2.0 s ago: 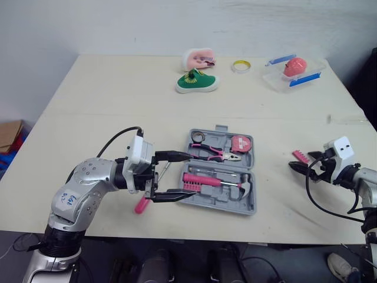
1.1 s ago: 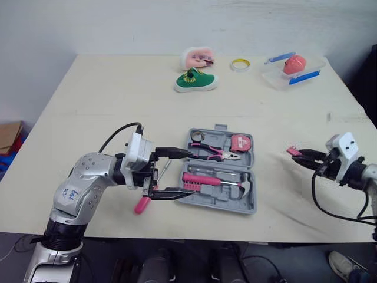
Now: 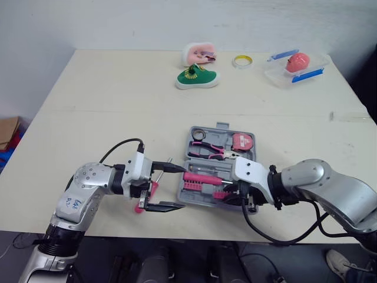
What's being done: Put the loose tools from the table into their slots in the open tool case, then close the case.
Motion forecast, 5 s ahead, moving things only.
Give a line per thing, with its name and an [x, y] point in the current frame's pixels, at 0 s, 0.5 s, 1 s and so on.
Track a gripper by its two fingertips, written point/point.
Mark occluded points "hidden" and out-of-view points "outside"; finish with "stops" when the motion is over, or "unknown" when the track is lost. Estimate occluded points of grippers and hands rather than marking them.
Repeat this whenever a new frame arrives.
pink bit holder: [222, 195] [220, 193] [218, 191] [217, 191] [216, 191] [218, 191] stops
left gripper: [187, 170]/[186, 206] [187, 169]/[187, 206] [187, 170]/[187, 206] [183, 175]/[184, 211] [180, 180]/[180, 215] [173, 185]/[173, 219] [175, 172]/[176, 205] [181, 165]/[183, 198] [175, 161]/[180, 193] [122, 159]/[135, 183] [60, 162]/[84, 178]
right gripper: [223, 189]/[222, 200] [221, 186]/[219, 198] [218, 185]/[217, 196] [218, 184]/[215, 196] [217, 182]/[215, 195] [220, 172]/[219, 194] [221, 181]/[220, 189] [222, 187]/[222, 190] [226, 187]/[226, 191] [276, 176]/[270, 187] [331, 167]/[314, 188]

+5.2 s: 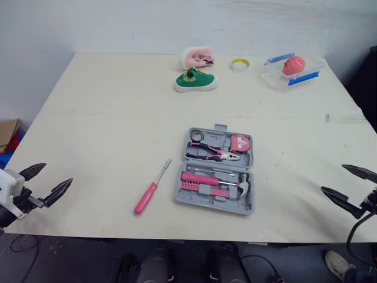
pink-handled screwdriver: [151, 189] [152, 189] [152, 189] [152, 186] [174, 188] [196, 189] [210, 192] [217, 196] stops
left gripper: [47, 163]/[73, 178] [113, 162]/[133, 180] [138, 183]/[159, 198] [143, 187]/[151, 194] [164, 184]/[168, 194] [184, 181]/[185, 194] [198, 184]/[197, 196] [207, 189]/[206, 200] [208, 190]/[208, 205] [215, 189]/[215, 200] [223, 187]/[222, 191]
right gripper: [341, 165]/[320, 187] [277, 150]/[266, 183] [253, 166]/[250, 206] [256, 172]/[253, 210] [266, 175]/[261, 211] [277, 178]/[269, 213] [281, 179]/[271, 213] [280, 178]/[270, 212] [280, 178]/[269, 213] [280, 181]/[269, 215] [281, 184]/[269, 218]

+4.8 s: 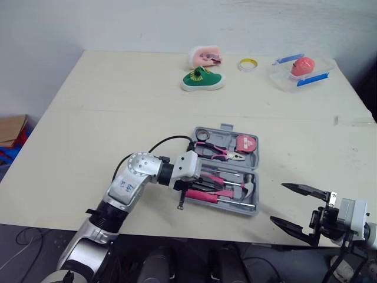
pink bit holder: [224, 193] [224, 193] [224, 193] [222, 194] [223, 194] [223, 193] [222, 193] [218, 204] stops
pink-handled screwdriver: [217, 199] [217, 199] [217, 199] [216, 201] [216, 201] [216, 200] [214, 200] [211, 213] stops
grey tool case: [222, 170] [222, 170] [222, 170] [220, 172] [221, 172] [222, 171] [220, 170] [212, 180] stops
left gripper: [224, 186]/[223, 190] [222, 190]/[221, 194] [220, 194]/[218, 198] [216, 195]/[215, 198] [201, 177]/[201, 180] [184, 157]/[185, 159] [190, 158]/[190, 160] [182, 171]/[181, 174] [161, 167]/[165, 173] [166, 162]/[171, 167] [177, 158]/[182, 160]
right gripper: [281, 184]/[270, 218] [280, 185]/[269, 218] [280, 186]/[268, 219] [285, 182]/[270, 211] [284, 174]/[271, 191] [268, 172]/[264, 177] [252, 168]/[250, 171] [243, 175]/[243, 177] [260, 179]/[255, 187] [258, 176]/[253, 182] [251, 170]/[247, 172]

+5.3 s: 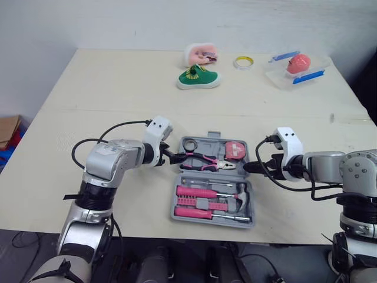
pink bit holder: [218, 206] [217, 205] [216, 201] [218, 189] [214, 188] stops
pink-handled screwdriver: [211, 215] [210, 214] [209, 210] [211, 196] [208, 195] stops
grey tool case: [213, 182] [213, 180] [213, 176] [216, 162] [214, 166] [212, 164] stops
left gripper: [184, 156]/[188, 156] [183, 156]/[187, 156] [185, 154]/[187, 152] [184, 139]/[187, 140] [178, 141]/[181, 146] [145, 140]/[160, 158] [122, 141]/[138, 156] [148, 135]/[162, 147] [173, 136]/[185, 142] [183, 141]/[190, 142] [186, 144]/[190, 142]
right gripper: [247, 166]/[243, 167] [244, 164]/[240, 163] [243, 161]/[240, 159] [250, 148]/[246, 149] [251, 151]/[245, 154] [277, 163]/[257, 184] [301, 169]/[278, 187] [275, 154]/[254, 163] [254, 153]/[238, 157] [246, 152]/[238, 154] [242, 153]/[238, 152]

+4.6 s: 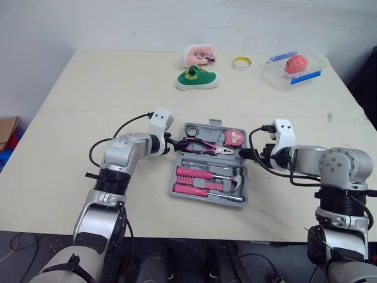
pink bit holder: [214, 187] [213, 186] [216, 180] [218, 178] [216, 178] hidden hidden hidden hidden hidden hidden
pink-handled screwdriver: [207, 194] [206, 193] [209, 187] [212, 186] [210, 186] hidden hidden hidden hidden hidden hidden
grey tool case: [211, 165] [210, 164] [214, 154] [216, 154] [212, 167] [209, 176] [213, 176] [214, 176] [216, 173] [214, 171] [222, 172]
left gripper: [184, 143]/[190, 142] [186, 144]/[190, 141] [184, 134]/[188, 133] [180, 134]/[182, 136] [163, 145]/[168, 152] [147, 145]/[153, 154] [156, 129]/[157, 131] [197, 136]/[199, 139] [188, 154]/[189, 156] [187, 169]/[188, 172] [199, 146]/[199, 148]
right gripper: [244, 152]/[239, 153] [242, 153]/[238, 152] [246, 141]/[242, 141] [249, 137]/[245, 140] [259, 155]/[252, 162] [267, 177]/[258, 190] [258, 200]/[254, 208] [234, 206]/[233, 209] [234, 190]/[233, 192] [239, 168]/[237, 170] [263, 175]/[262, 177]

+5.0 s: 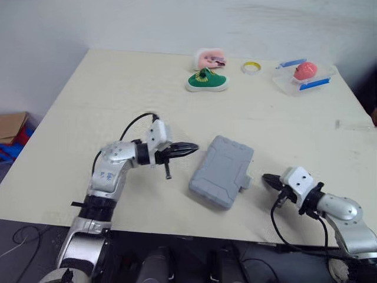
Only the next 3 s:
grey tool case: [222, 172] [219, 172] [217, 172] [215, 173] [213, 173] [207, 176] [213, 174]
left gripper: [199, 146]/[199, 148] [226, 162]/[226, 165] [236, 166]/[236, 169] [233, 165]/[233, 168] [232, 164]/[232, 167] [226, 165]/[226, 167] [219, 160]/[220, 162]
right gripper: [263, 175]/[262, 177] [250, 176]/[249, 178] [241, 177]/[240, 180] [237, 179]/[236, 182] [234, 180]/[233, 183] [228, 182]/[227, 185] [258, 177]/[257, 180]

